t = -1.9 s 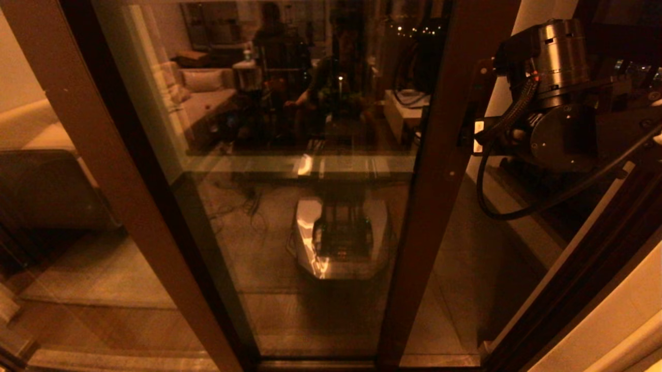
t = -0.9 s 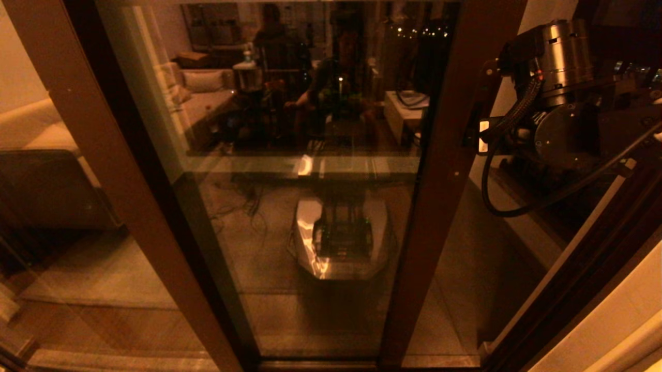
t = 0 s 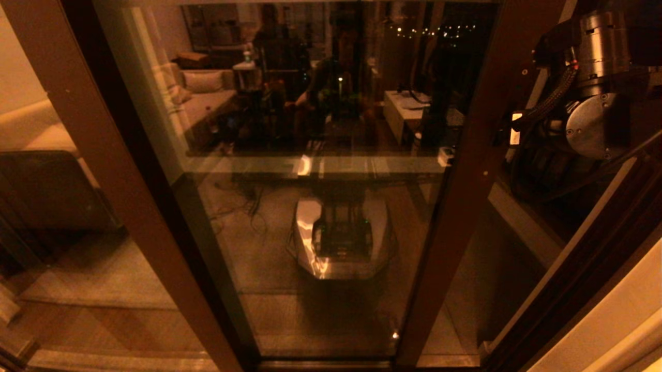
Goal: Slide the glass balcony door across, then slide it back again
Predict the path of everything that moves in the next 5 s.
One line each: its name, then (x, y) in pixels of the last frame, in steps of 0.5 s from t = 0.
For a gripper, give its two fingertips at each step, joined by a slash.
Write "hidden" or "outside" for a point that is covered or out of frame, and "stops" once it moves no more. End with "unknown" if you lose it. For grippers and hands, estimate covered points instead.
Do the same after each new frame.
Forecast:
dark-framed sliding glass door: (284, 170) (293, 170) (293, 170) (293, 170) (293, 170) (293, 170) (295, 170) (295, 170) (295, 170) (301, 170) (309, 170)
black robot gripper: (532, 62)/(532, 72) (552, 55)/(552, 66) (559, 56)/(559, 67) (546, 62)/(546, 72) (545, 63)/(545, 73) (548, 62)/(548, 73) (556, 61)/(556, 72) (556, 64)/(556, 75) (556, 65)/(556, 75) (563, 65)/(563, 76) (576, 66)/(576, 76)

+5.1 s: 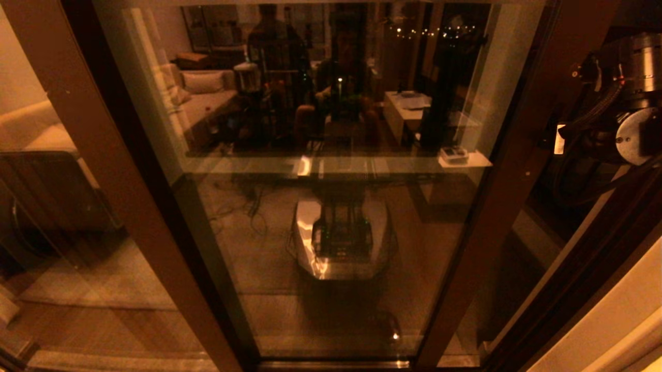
black robot gripper: (579, 66)/(579, 76) (583, 66)/(583, 76) (584, 66)/(584, 76) (586, 66)/(586, 76) (588, 65)/(588, 76) (589, 65)/(589, 75) (589, 65)/(589, 75) (590, 65)/(590, 75) (591, 65)/(591, 75) (592, 65)/(592, 75) (603, 66)/(603, 76)

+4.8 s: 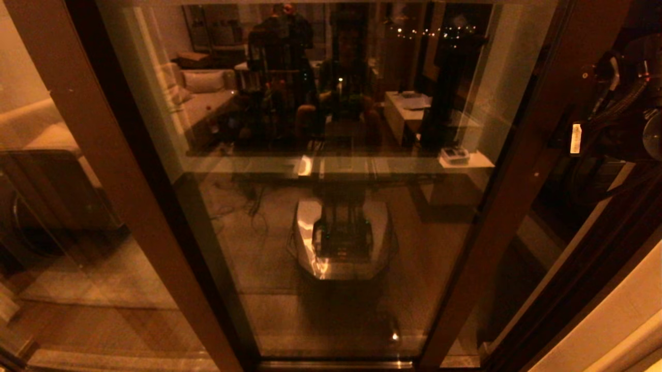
dark-framed sliding glass door: (317, 170) (327, 170) (337, 170) (338, 170) (339, 170) (345, 170) (350, 170) (355, 170) stops
black robot gripper: (596, 65)/(596, 75) (614, 66)/(614, 77) (634, 67)/(634, 77) (637, 67)/(637, 77) (639, 67)/(639, 77) outside outside outside outside outside outside

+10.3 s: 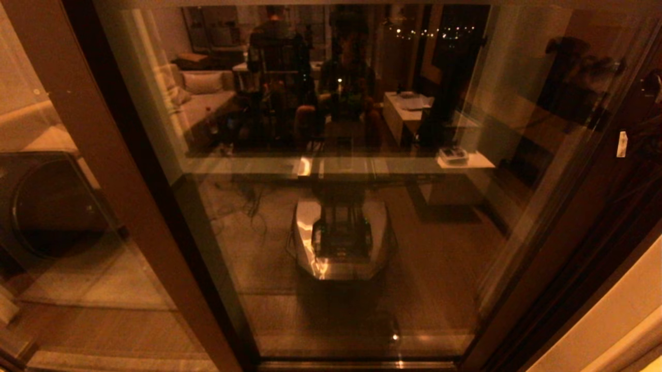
dark-framed sliding glass door: (368, 170) (368, 170) (374, 170) (376, 170) (378, 170) stops

